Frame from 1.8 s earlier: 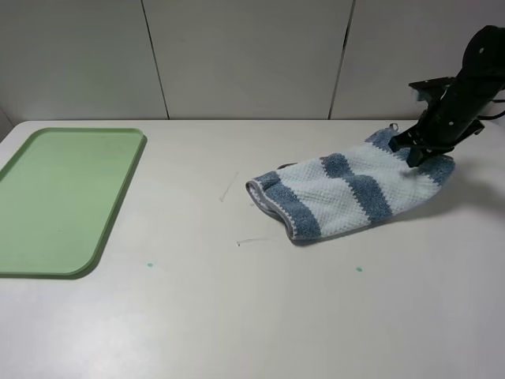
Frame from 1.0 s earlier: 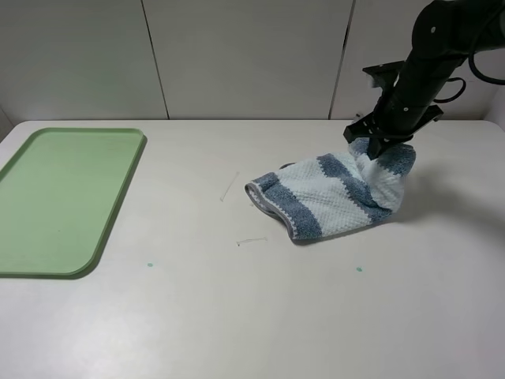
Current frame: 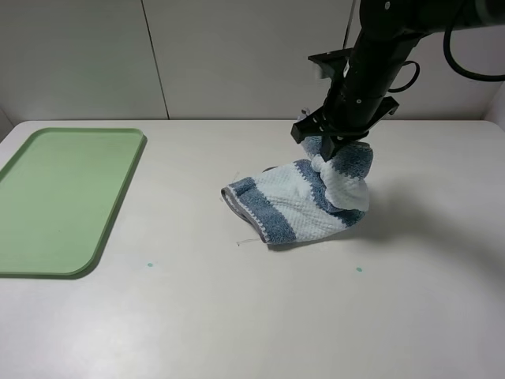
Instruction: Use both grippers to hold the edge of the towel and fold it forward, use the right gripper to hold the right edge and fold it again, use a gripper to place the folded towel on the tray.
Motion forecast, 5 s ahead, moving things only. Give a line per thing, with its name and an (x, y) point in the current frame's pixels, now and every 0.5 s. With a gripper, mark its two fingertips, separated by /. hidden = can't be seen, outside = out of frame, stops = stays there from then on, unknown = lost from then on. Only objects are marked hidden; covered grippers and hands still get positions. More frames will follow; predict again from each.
blue and white striped towel: (304, 194) (289, 196) (282, 197) (275, 198) (276, 199) (277, 195) stops
right gripper: (325, 160)/(327, 155) (300, 162)/(302, 157) (281, 175)/(283, 168) (261, 187)/(266, 179) (240, 195)/(288, 175) (222, 187)/(274, 166) (264, 191)/(310, 167) (306, 195)/(346, 168) (355, 204)/(394, 176) (429, 229)/(471, 206) (486, 245)/(503, 224)

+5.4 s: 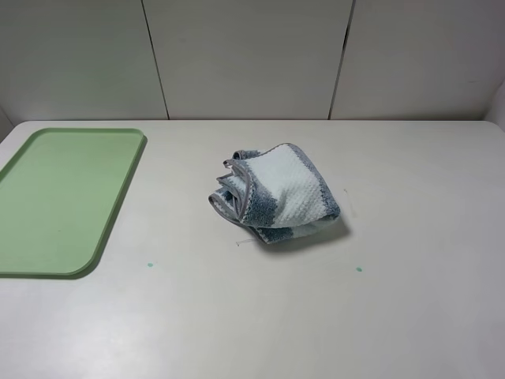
left gripper: outside outside outside outside outside outside outside (127, 164)/(64, 197) (181, 165)/(123, 202) (233, 168)/(180, 208) (245, 184)/(195, 223)

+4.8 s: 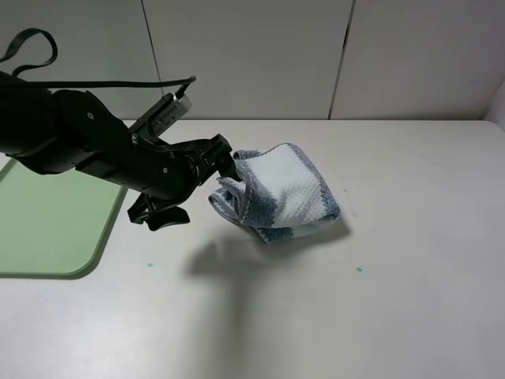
blue and white striped towel: (277, 193) (277, 193) (280, 193) (283, 192) (285, 192) (281, 191) (278, 192) (274, 194) (254, 196) (219, 193) (179, 182)
left gripper: (241, 180)/(189, 220) (250, 188)/(201, 226) (259, 192)/(211, 231) (265, 187)/(222, 221) (267, 186)/(232, 213) (256, 197)/(244, 207) (248, 202)/(244, 207) (242, 203)/(238, 207) (221, 198)/(217, 203) (187, 181)/(183, 187) (147, 162)/(143, 167)

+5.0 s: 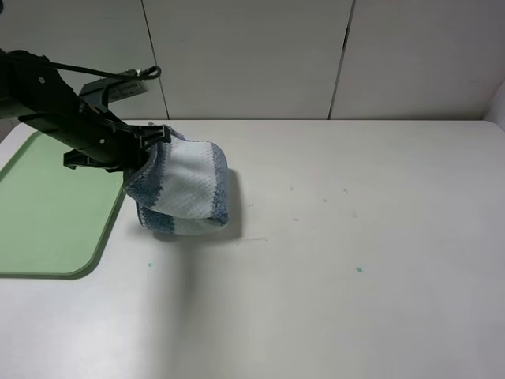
blue and white striped towel: (179, 182) (136, 184) (97, 167) (71, 152) (49, 138) (34, 134) (36, 151) (40, 158) (49, 174) (50, 186) (35, 201)
left gripper: (147, 162)/(143, 167) (103, 163)/(99, 168) (58, 143)/(54, 148) (26, 121)/(22, 127) (3, 100)/(1, 106) (0, 92)/(0, 98) (7, 122)/(3, 128) (11, 136)/(7, 141) (21, 157)/(17, 162) (22, 178)/(18, 183) (10, 186)/(4, 209)

